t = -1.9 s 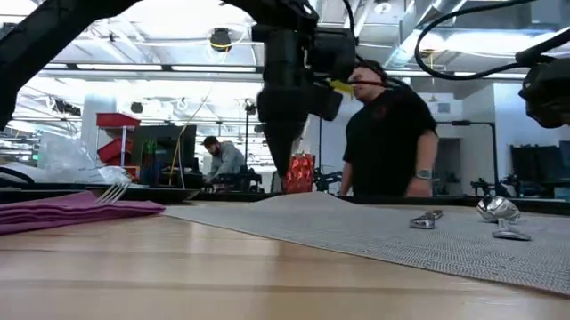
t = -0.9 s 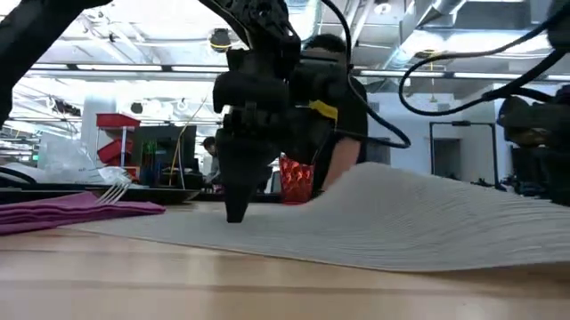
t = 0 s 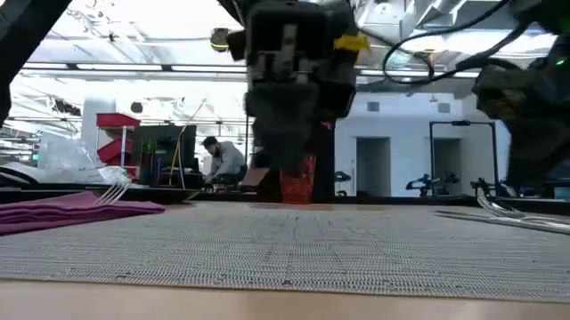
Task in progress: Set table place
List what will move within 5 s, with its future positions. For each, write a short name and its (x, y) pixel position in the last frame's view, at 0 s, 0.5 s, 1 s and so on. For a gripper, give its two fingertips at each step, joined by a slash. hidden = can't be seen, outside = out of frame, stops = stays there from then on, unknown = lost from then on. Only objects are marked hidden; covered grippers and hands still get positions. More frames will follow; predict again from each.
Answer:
left gripper: (289, 177)/(293, 175) (307, 191)/(311, 190) (319, 200)/(322, 198) (319, 200)/(322, 198) (314, 196)/(317, 194) (303, 188)/(305, 186) (282, 177)/(285, 175) (249, 162)/(251, 160) (246, 149)/(248, 147) (264, 137)/(266, 136) (274, 135)/(279, 132)
right gripper: (514, 191)/(518, 189) (486, 199)/(490, 197) (478, 213)/(482, 211) (488, 210)/(493, 208) (493, 196)/(498, 194) (496, 180)/(500, 178) (488, 168)/(492, 166) (466, 160)/(470, 159) (421, 147)/(422, 145) (361, 130)/(359, 126) (363, 127)/(358, 122)

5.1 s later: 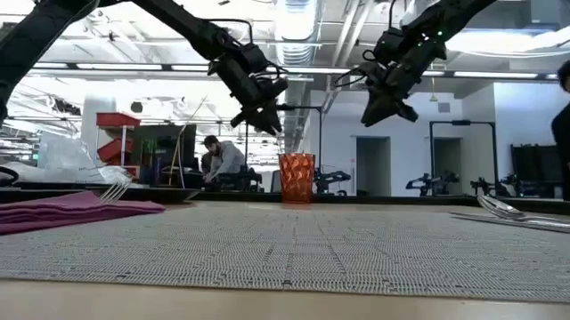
red textured cup: (297, 178) (327, 178) (329, 178) (336, 177) (349, 177) (369, 175) (393, 176) (422, 177) stops
black plate: (144, 196) (144, 196) (144, 196) (144, 196) (144, 196) (144, 196) (144, 196) (144, 196) (148, 194) (166, 187) (185, 180)
left gripper: (275, 135)/(281, 132) (281, 162)/(292, 156) (257, 162)/(267, 156) (250, 161)/(256, 154) (251, 160)/(255, 153) (247, 160)/(251, 154) (242, 156)/(245, 151) (243, 142)/(247, 138) (239, 148)/(243, 143) (237, 172)/(241, 167) (234, 196)/(239, 191)
right gripper: (366, 127)/(361, 122) (377, 132)/(371, 127) (354, 142)/(348, 136) (344, 162)/(339, 156) (348, 174)/(343, 168) (374, 179)/(370, 174) (398, 180)/(395, 174) (416, 168)/(411, 163) (417, 131)/(413, 128) (415, 117)/(411, 113) (413, 102)/(409, 99)

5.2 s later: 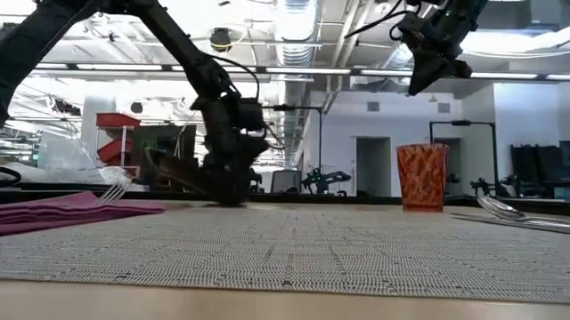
black plate: (192, 177) (237, 198) (237, 198) (237, 198) (237, 198) (253, 196) (281, 176) (316, 153) (340, 182) (364, 199) (373, 203)
left gripper: (233, 205)/(239, 201) (274, 184)/(287, 174) (241, 153)/(253, 141) (183, 167)/(192, 159) (192, 187)/(200, 175) (201, 189)/(211, 180) (222, 171)/(228, 165) (240, 148)/(245, 139) (241, 165)/(249, 154) (257, 167)/(267, 154) (208, 152)/(222, 137)
right gripper: (412, 96)/(409, 93) (414, 97)/(410, 94) (418, 98)/(414, 96) (414, 97)/(411, 94) (416, 98)/(412, 95) (414, 97)/(411, 94) (417, 98)/(414, 95) (443, 104)/(439, 101) (475, 118)/(470, 116) (480, 127)/(474, 124) (463, 129)/(458, 126)

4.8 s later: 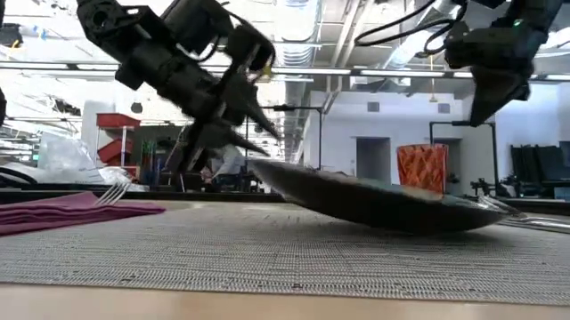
black plate: (379, 197) (365, 212) stops
purple cloth napkin: (64, 212) (64, 212) (64, 212) (86, 213) (95, 213) stops
silver fork: (103, 197) (103, 197) (103, 197) (128, 198) (142, 198) stops
left gripper: (270, 156)/(281, 140) (116, 146)/(135, 133) (0, 188)/(0, 176) (42, 205)/(51, 196) (82, 190)/(94, 180) (155, 134)/(164, 121) (250, 65)/(255, 49) (202, 42)/(196, 23) (155, 15)/(137, 2) (113, 0)/(88, 0) (99, 5)/(76, 0)
right gripper: (475, 128)/(469, 124) (446, 131)/(442, 127) (446, 131)/(442, 127) (447, 131)/(442, 127) (446, 127)/(442, 124) (446, 89)/(444, 86) (446, 30)/(448, 26) (467, 26)/(470, 22) (488, 18)/(491, 13) (502, 20)/(505, 15) (501, 41)/(504, 36)

